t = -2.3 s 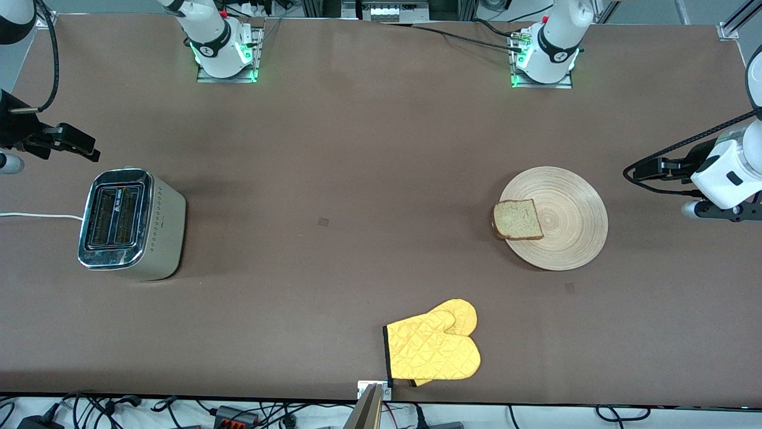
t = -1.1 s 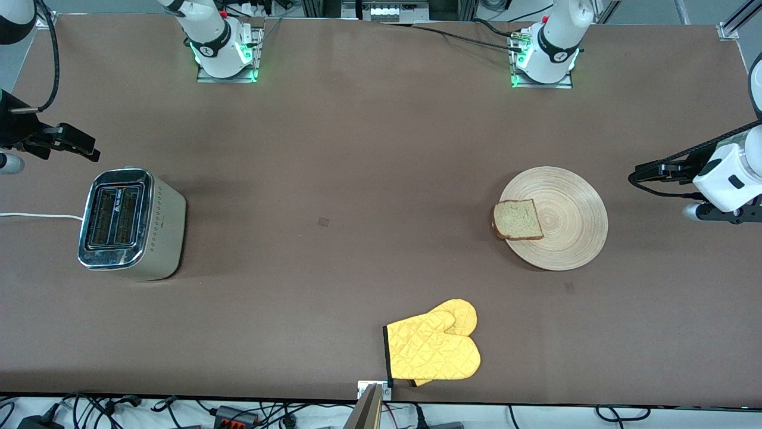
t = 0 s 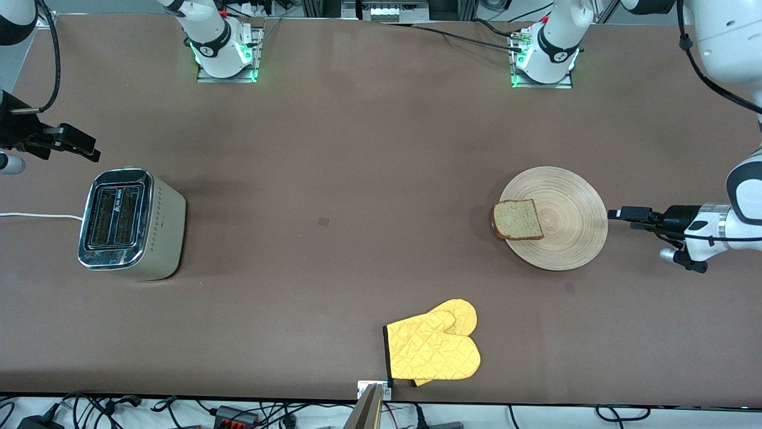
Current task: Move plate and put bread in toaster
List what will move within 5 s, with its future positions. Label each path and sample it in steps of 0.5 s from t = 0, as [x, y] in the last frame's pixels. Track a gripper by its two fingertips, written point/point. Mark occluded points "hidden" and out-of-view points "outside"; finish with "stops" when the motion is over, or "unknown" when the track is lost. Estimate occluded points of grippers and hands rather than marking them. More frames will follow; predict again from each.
round wooden plate: [554, 218] [554, 218] [554, 218] [554, 218] [553, 218] [552, 218] [551, 218] [550, 218] [550, 218] [545, 215] [527, 215]
slice of bread: [518, 219] [518, 219] [518, 219] [518, 219] [518, 219] [516, 219] [514, 219] [513, 219] [514, 218] [509, 214] [489, 213]
robot's left gripper: [608, 215]/[629, 224] [601, 218]/[619, 227] [601, 212]/[617, 221] [594, 208]/[608, 216] [593, 209]/[600, 213] [593, 209]/[599, 213] [589, 211]/[595, 215] [579, 213]/[585, 218] [580, 214]/[582, 217] [579, 212]/[580, 214] [563, 211]/[564, 213]

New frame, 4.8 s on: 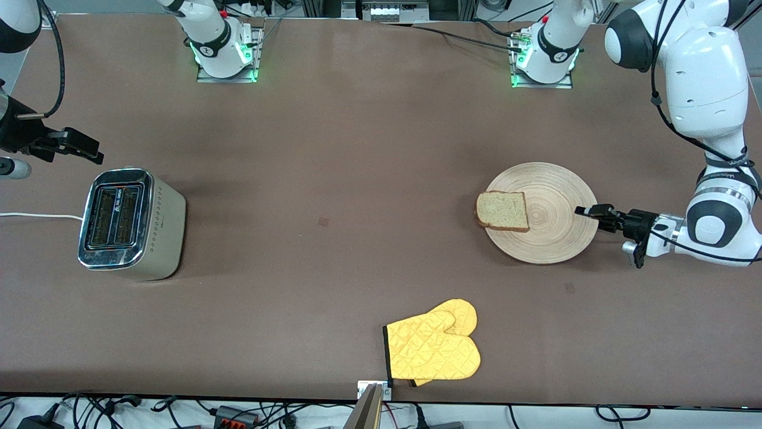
round wooden plate: [541, 212] [512, 217] [451, 222] [391, 225] [358, 223] [348, 221] stops
slice of bread: [502, 211] [474, 216] [413, 221] [352, 225] [320, 225] [313, 224] stops
robot's left gripper: [575, 210]/[576, 212] [546, 213]/[546, 214] [488, 218]/[489, 219] [423, 218]/[424, 219] [390, 216]/[392, 218] [382, 212]/[384, 213] [390, 213]/[394, 216] [474, 207]/[480, 210] [585, 209]/[601, 216] [652, 187]/[699, 199] [612, 173]/[656, 183]
robot's right gripper: [55, 159]/[100, 161] [55, 159]/[100, 161] [56, 157]/[101, 159] [74, 166]/[118, 166] [144, 189]/[183, 184] [178, 203]/[215, 195] [214, 215]/[247, 208] [239, 225]/[268, 222] [257, 231]/[284, 228] [275, 230]/[298, 228] [283, 228]/[301, 226]

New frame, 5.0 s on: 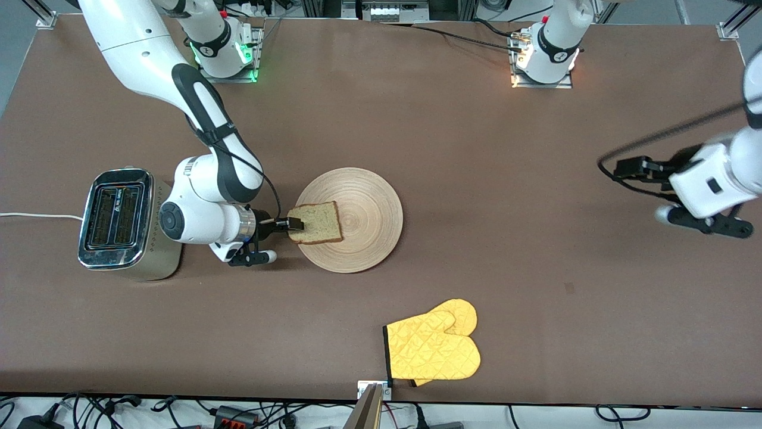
slice of bread: [314, 223] [315, 223] [304, 224] [290, 224] [277, 225] [216, 217] [159, 210] [117, 209] [108, 209] [113, 212] [115, 215]
robot's left gripper: [616, 176]/[661, 185] [561, 123]/[606, 133] [533, 137]/[578, 141] [575, 173]/[620, 172] [581, 183]/[624, 180] [584, 167]/[628, 165] [575, 161]/[620, 160] [574, 155]/[618, 155] stops
robot's right gripper: [282, 228]/[301, 226] [288, 228]/[299, 227] [292, 230]/[295, 229] [292, 232]/[294, 232] [258, 225]/[260, 225] [190, 213]/[193, 212] [133, 203]/[137, 204] [80, 198]/[84, 199] [86, 203]/[90, 203] [89, 205]/[94, 205] [93, 212]/[97, 212]

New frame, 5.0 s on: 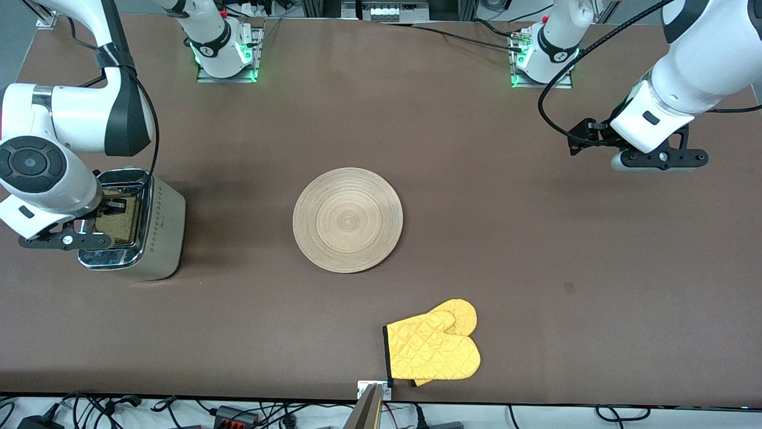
robot's right gripper: [93, 212]/[98, 212] [88, 210]/[110, 211] [61, 210]/[112, 214] [78, 200]/[125, 205] [73, 201]/[119, 207] [36, 196]/[83, 203] [31, 196]/[79, 201] [41, 179]/[88, 183] [50, 164]/[97, 165] [52, 151]/[99, 151] [53, 147]/[99, 149]

